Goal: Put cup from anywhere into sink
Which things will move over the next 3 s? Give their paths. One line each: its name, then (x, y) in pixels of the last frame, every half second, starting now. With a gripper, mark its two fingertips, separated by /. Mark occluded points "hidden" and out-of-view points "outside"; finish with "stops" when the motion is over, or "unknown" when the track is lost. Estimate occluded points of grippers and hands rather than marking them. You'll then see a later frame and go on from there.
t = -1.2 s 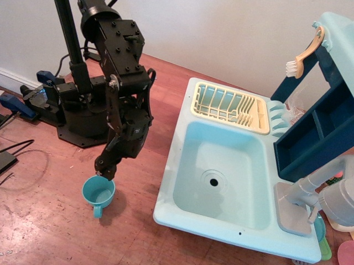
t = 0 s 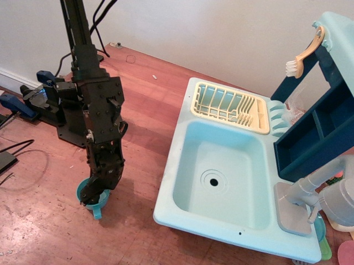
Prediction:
teal plastic cup: (93, 196) (97, 185) (102, 174) (159, 156) (195, 186) (208, 199) (219, 198)
black robot gripper: (84, 203)/(93, 202) (89, 190)/(101, 185) (95, 177)/(110, 169) (153, 158)/(167, 150) (192, 192)/(195, 177) (204, 189)/(199, 176) (219, 144)/(209, 137)

